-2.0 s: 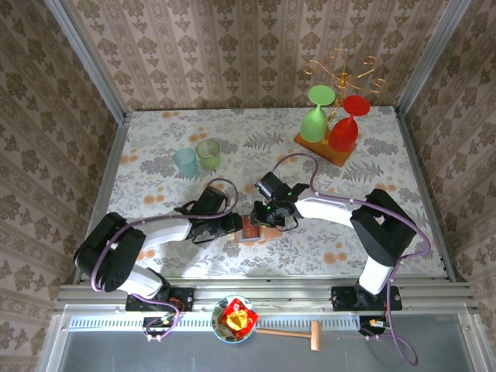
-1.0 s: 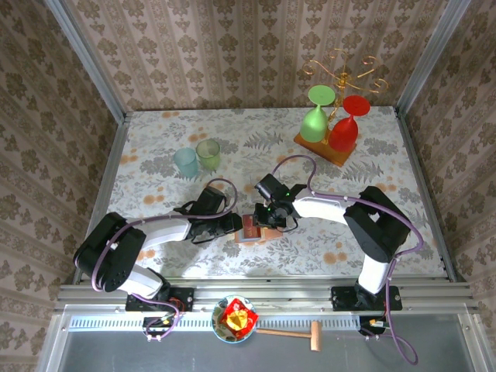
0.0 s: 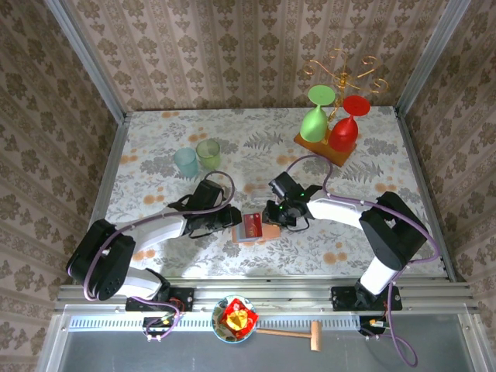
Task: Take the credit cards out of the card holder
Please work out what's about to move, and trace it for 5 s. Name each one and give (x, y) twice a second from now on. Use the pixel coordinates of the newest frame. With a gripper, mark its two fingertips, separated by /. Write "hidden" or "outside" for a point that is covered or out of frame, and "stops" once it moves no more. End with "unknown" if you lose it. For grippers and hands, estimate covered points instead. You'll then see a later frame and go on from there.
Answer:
red credit card: (253, 226) (253, 226) (254, 226) (254, 226) (253, 226) (253, 226) (261, 225) stops
robot's left gripper: (236, 221)/(241, 219) (244, 226)/(245, 225) (242, 227)/(244, 227) (241, 228)/(243, 228) (241, 228)/(243, 228) (241, 228)/(243, 228) (241, 228)/(243, 227) (241, 228)/(243, 227) (247, 222)/(250, 221) (254, 227)/(256, 226) (255, 227)/(256, 227)
robot's right gripper: (265, 220)/(269, 221) (265, 222)/(269, 223) (267, 225)/(270, 227) (262, 224)/(266, 226) (260, 224)/(263, 226) (260, 224)/(261, 225) (269, 223)/(270, 224) (276, 226)/(277, 226) (270, 225)/(273, 226) stops

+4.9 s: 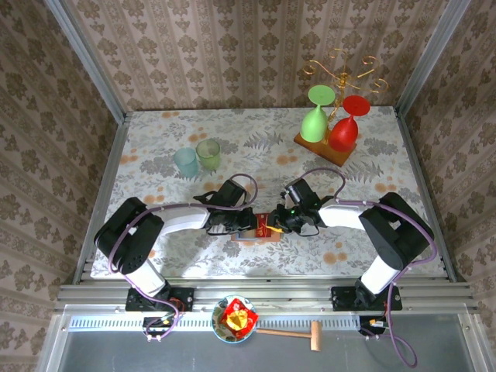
red credit card: (263, 226) (263, 224) (265, 223) (266, 222) (266, 222) (266, 221) (266, 217) (268, 204) (267, 197) (266, 184) (266, 184)
robot's left gripper: (255, 227)/(256, 226) (254, 227)/(256, 226) (243, 220)/(250, 219) (235, 227)/(244, 224) (237, 227)/(246, 225) (237, 228)/(246, 225) (236, 227)/(245, 225) (230, 220)/(239, 217) (223, 218)/(232, 214) (216, 215)/(225, 211) (215, 216)/(224, 212)
robot's right gripper: (267, 225)/(271, 226) (267, 223)/(268, 224) (269, 222)/(270, 222) (269, 222)/(270, 223) (266, 220)/(268, 221) (268, 223)/(270, 224) (270, 218)/(270, 219) (271, 202)/(271, 202) (272, 195)/(272, 195) (271, 180)/(271, 180) (269, 181)/(269, 181)

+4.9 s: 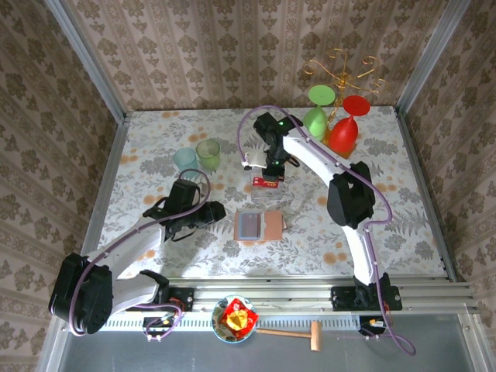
red credit card: (266, 182) (268, 191) stops
robot's left gripper: (215, 216)/(224, 212) (214, 216)/(223, 212) (214, 217)/(223, 213) (216, 218)/(224, 213) (224, 215)/(233, 211) (234, 219)/(242, 216) (237, 223)/(245, 221) (235, 228)/(244, 225) (235, 228)/(243, 226) (235, 230)/(239, 228) (234, 232)/(236, 231)
robot's right gripper: (269, 179)/(269, 179) (271, 187)/(271, 187) (271, 191)/(271, 189) (270, 185)/(271, 181) (271, 189)/(275, 185) (262, 198)/(267, 198) (259, 204)/(263, 205) (259, 211)/(263, 212) (258, 215)/(262, 216) (256, 217)/(260, 218) (254, 222)/(258, 223)

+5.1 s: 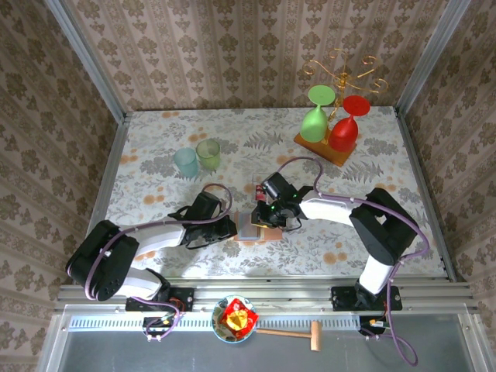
robot's left gripper: (234, 232)/(236, 231) (234, 232)/(236, 231) (234, 232)/(236, 231) (234, 231)/(236, 231) (234, 232)/(235, 232) (234, 228)/(237, 227) (237, 224)/(242, 221) (242, 223)/(247, 221) (243, 224)/(249, 221) (247, 221)/(252, 219) (253, 216)/(261, 212)
robot's right gripper: (253, 222)/(257, 223) (252, 224)/(256, 225) (253, 224)/(257, 225) (254, 224)/(258, 225) (254, 224)/(259, 225) (255, 224)/(260, 226) (256, 225)/(260, 226) (256, 225)/(261, 226) (257, 226)/(261, 227) (258, 223)/(262, 224) (271, 214)/(276, 215)

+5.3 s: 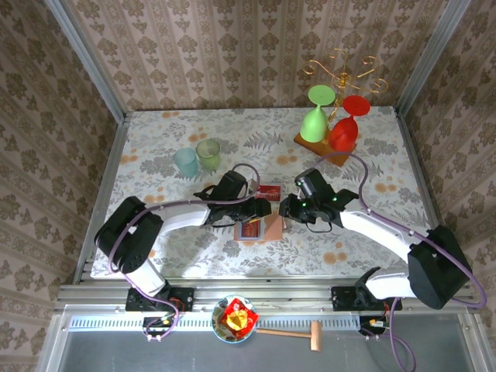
robot's left gripper: (262, 216)/(271, 212) (270, 219)/(281, 215) (270, 217)/(280, 213) (258, 217)/(268, 213) (242, 220)/(252, 216) (236, 225)/(246, 221) stops
robot's right gripper: (281, 212)/(286, 213) (290, 216)/(295, 218) (287, 215)/(293, 218) (275, 215)/(281, 217) (262, 216)/(267, 217) (256, 220)/(261, 222) stops

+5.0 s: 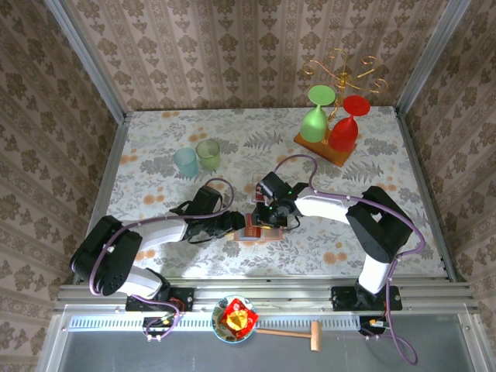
robot's left gripper: (235, 229)/(245, 225) (238, 223)/(246, 219) (244, 223)/(249, 221) (244, 224)/(248, 222) (243, 225)/(247, 224) (243, 225)/(247, 224) (247, 221)/(248, 221) (246, 225)/(246, 225) stops

